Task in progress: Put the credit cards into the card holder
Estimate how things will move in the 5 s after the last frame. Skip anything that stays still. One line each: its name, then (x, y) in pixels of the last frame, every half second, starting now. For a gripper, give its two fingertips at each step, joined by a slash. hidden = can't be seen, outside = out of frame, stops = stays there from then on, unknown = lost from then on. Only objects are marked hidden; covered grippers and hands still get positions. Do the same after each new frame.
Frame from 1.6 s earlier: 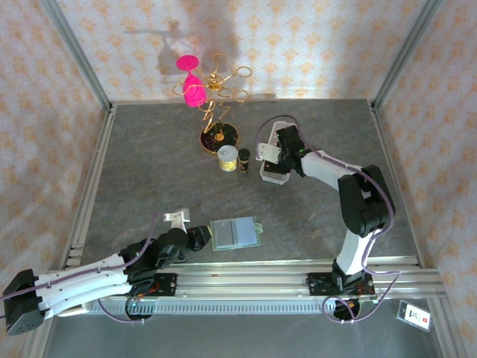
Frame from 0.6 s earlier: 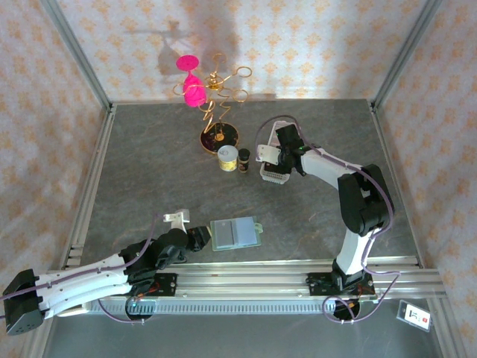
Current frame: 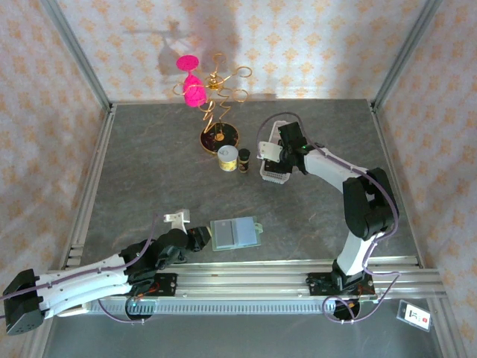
black credit card: (277, 166) (272, 161) (266, 174) (252, 209) (239, 226) (239, 227) (240, 227) (239, 230) (234, 233) (227, 232) (225, 232)
robot's left gripper: (204, 231)/(209, 230) (204, 231)/(209, 230) (202, 231)/(212, 228) (206, 231)/(215, 229) (207, 233)/(215, 230) (210, 235)/(217, 233) stops
robot's right gripper: (278, 157)/(278, 157) (277, 155)/(277, 155) (280, 164)/(280, 164) (257, 223)/(257, 223) (245, 220)/(245, 220) (246, 221)/(246, 221) (248, 224)/(248, 224) (244, 228)/(244, 228) (241, 231)/(241, 231) (234, 231)/(234, 231) (231, 231)/(231, 231)

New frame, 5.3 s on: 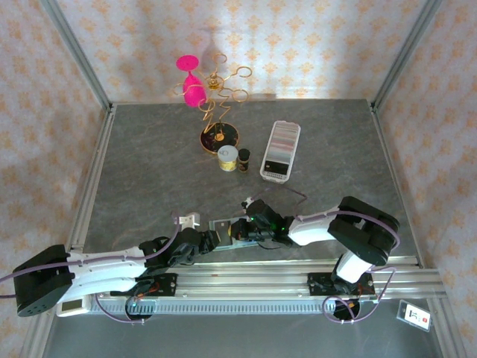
robot's left gripper: (210, 238)/(218, 236) (212, 237)/(218, 235) (213, 238)/(213, 238) (214, 234)/(214, 234) (212, 234)/(212, 234) (213, 233)/(213, 233) (211, 234)/(211, 234) (212, 233)/(212, 233) (235, 232)/(235, 232) (241, 237)/(247, 236) (233, 237)/(233, 237)
robot's right gripper: (231, 232)/(231, 232) (230, 232)/(230, 232) (230, 232)/(230, 232) (230, 226)/(238, 227) (243, 218)/(257, 218) (254, 219)/(269, 219) (254, 224)/(260, 223) (260, 224)/(260, 224) (257, 227)/(257, 227) stops

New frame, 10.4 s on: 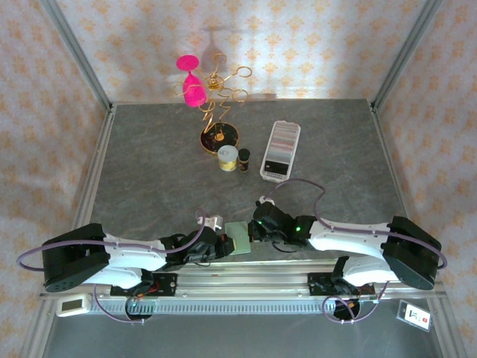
robot's left gripper: (235, 244)/(235, 244) (235, 244)/(235, 244) (235, 244)/(235, 244) (235, 244)/(235, 244) (235, 244)/(235, 244) (233, 244)/(233, 244) (229, 241)/(229, 241) (207, 218)/(215, 216) (184, 192)/(207, 185) (159, 155)/(185, 146) (118, 180)/(143, 167)
robot's right gripper: (250, 229)/(250, 229) (242, 233)/(242, 233) (240, 232)/(240, 232) (241, 234)/(241, 234) (241, 234)/(241, 234) (242, 234)/(242, 234) (241, 235)/(241, 235) (231, 224)/(238, 225) (251, 181)/(264, 183) (272, 170)/(296, 163) (332, 160)/(361, 168)

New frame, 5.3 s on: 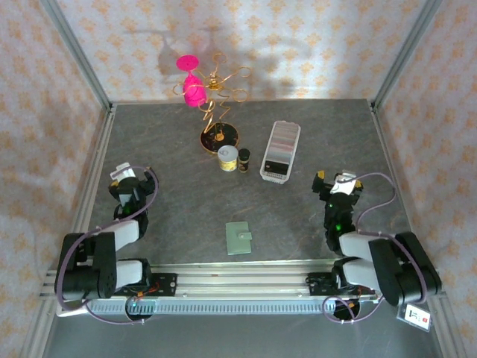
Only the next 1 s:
robot's left gripper: (120, 180)/(145, 170) (137, 169)/(163, 164) (129, 169)/(155, 161)
robot's right gripper: (325, 172)/(352, 179) (325, 164)/(351, 170) (327, 160)/(352, 168)

